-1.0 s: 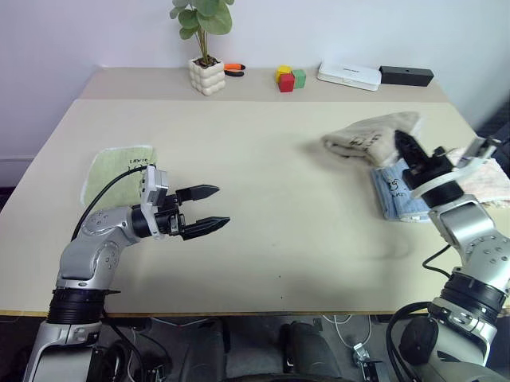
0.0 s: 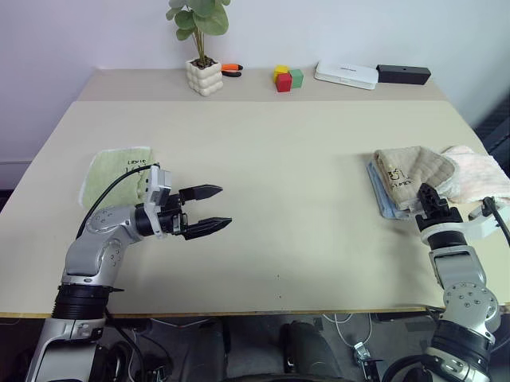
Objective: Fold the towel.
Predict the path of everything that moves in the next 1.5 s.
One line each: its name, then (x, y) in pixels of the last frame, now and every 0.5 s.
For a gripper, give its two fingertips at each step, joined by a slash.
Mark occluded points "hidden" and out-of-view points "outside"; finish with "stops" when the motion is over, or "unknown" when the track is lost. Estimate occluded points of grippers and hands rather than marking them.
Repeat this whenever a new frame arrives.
left gripper: (223, 189)/(233, 220) (218, 191)/(229, 222) (211, 195)/(224, 225) (204, 198)/(220, 228)
right gripper: (423, 183)/(420, 190) (393, 180)/(387, 196) (354, 178)/(346, 204) (316, 177)/(304, 211)

